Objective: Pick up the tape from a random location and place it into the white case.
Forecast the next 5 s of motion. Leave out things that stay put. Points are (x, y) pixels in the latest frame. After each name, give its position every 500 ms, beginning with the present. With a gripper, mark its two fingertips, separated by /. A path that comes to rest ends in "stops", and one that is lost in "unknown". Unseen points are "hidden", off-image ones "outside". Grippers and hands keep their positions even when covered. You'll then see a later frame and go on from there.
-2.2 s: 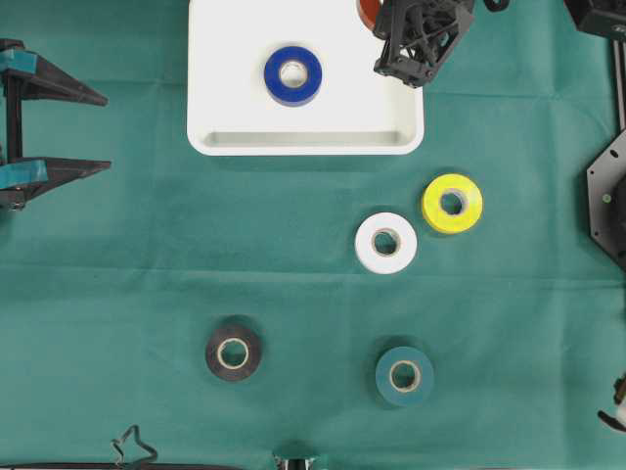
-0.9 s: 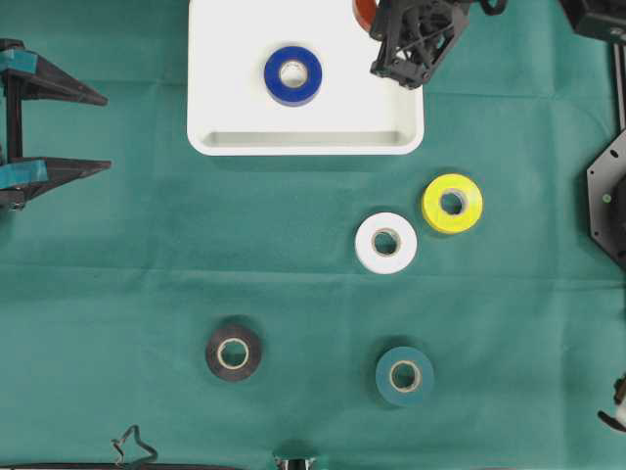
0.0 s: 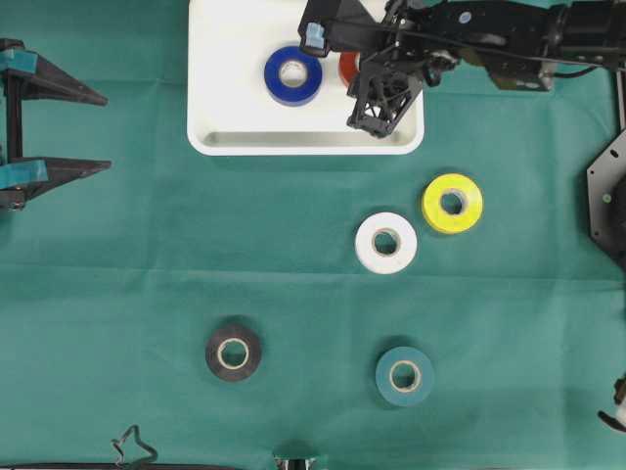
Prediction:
robot's right gripper: (349, 93)/(358, 73) (351, 94)/(360, 75) (345, 109)/(370, 59) (360, 65)/(389, 6) (374, 44)/outside (357, 87)/(382, 20) (338, 169)/(352, 98) (348, 163)/(361, 91) (414, 159)/(425, 82) (463, 181)/(467, 108) (469, 192)/(472, 125)

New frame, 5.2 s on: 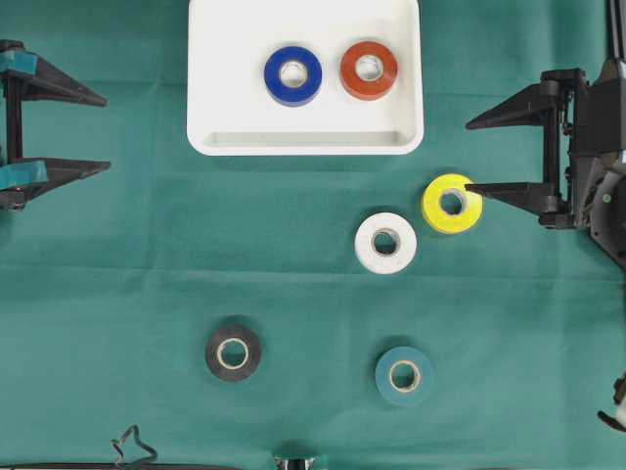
robot's left gripper: (106, 98)/(107, 174) (106, 98)/(107, 174) (109, 121)/(104, 198) (101, 213)/(69, 287) (97, 226)/(62, 299) (121, 235)/(87, 309) (191, 263)/(159, 338) (263, 293)/(232, 370) (262, 294)/(232, 369) (255, 294)/(226, 367) (252, 293)/(224, 365)

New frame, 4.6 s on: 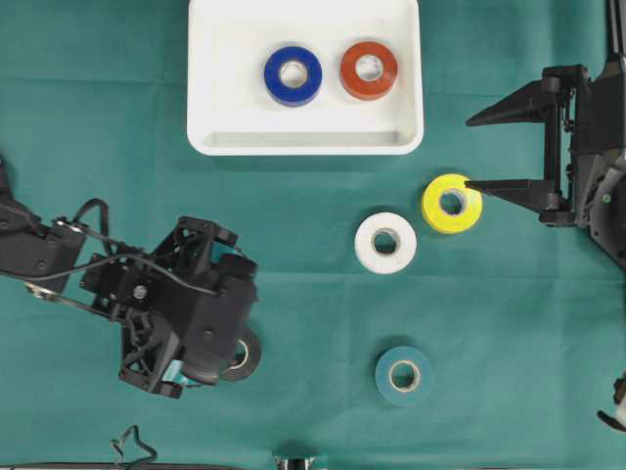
robot's left gripper: (254, 293)/(225, 366) (252, 292)/(223, 365) (252, 292)/(223, 365) (252, 292)/(223, 365) (251, 290)/(224, 361) (255, 287)/(231, 352) (254, 297)/(230, 357) (253, 298)/(230, 355) (243, 323)/(238, 336) stops

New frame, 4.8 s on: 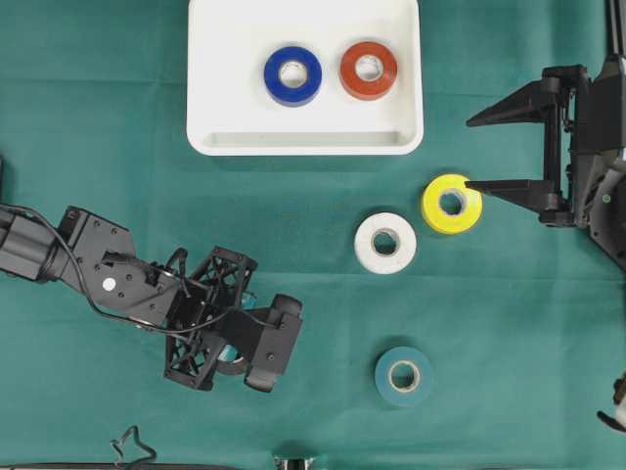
black tape roll: (231, 348) (223, 352) (216, 356) (205, 364) (202, 365) (201, 365) (201, 365) (204, 355) (227, 291) (253, 162) (249, 52)
robot's left gripper: (243, 323)/(238, 335) (234, 320)/(229, 332) (232, 325)/(227, 339) (227, 326)/(221, 342) (225, 326)/(218, 342) (224, 325)/(217, 341) (224, 325)/(217, 342) (225, 323)/(218, 340) (240, 251)/(236, 267) (253, 129)/(253, 144) (244, 17)/(248, 31)

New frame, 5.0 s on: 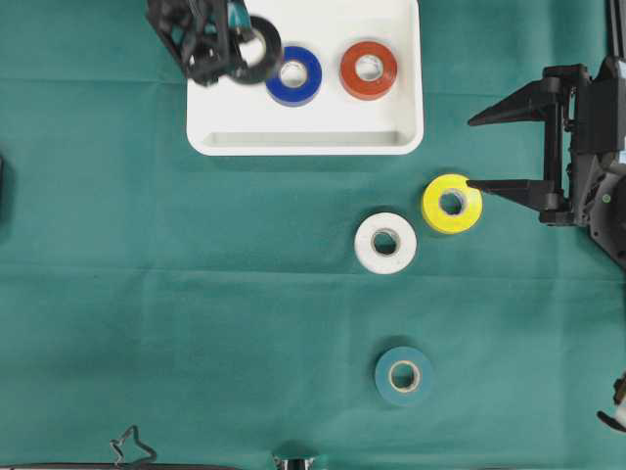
black tape roll: (249, 50) (246, 40) (244, 35) (243, 36) (242, 43) (242, 68) (240, 87) (241, 90) (241, 96) (238, 94) (238, 93)
robot's left gripper: (244, 16)/(248, 30) outside/(244, 13) (237, 3)/(242, 17) (236, 4)/(241, 18) (235, 5)/(240, 19) (236, 46)/(240, 58) (236, 63)/(240, 74) (238, 62)/(241, 75) (234, 38)/(250, 98) (227, 26)/(243, 89) (224, 12)/(241, 78)

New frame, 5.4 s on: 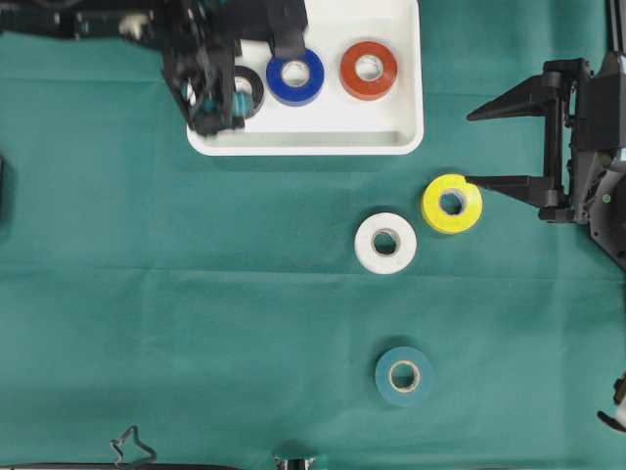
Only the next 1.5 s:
robot's left gripper: (239, 53)/(248, 121) (257, 126)/(251, 197) (256, 121)/(251, 194) (222, 96)/(217, 178)

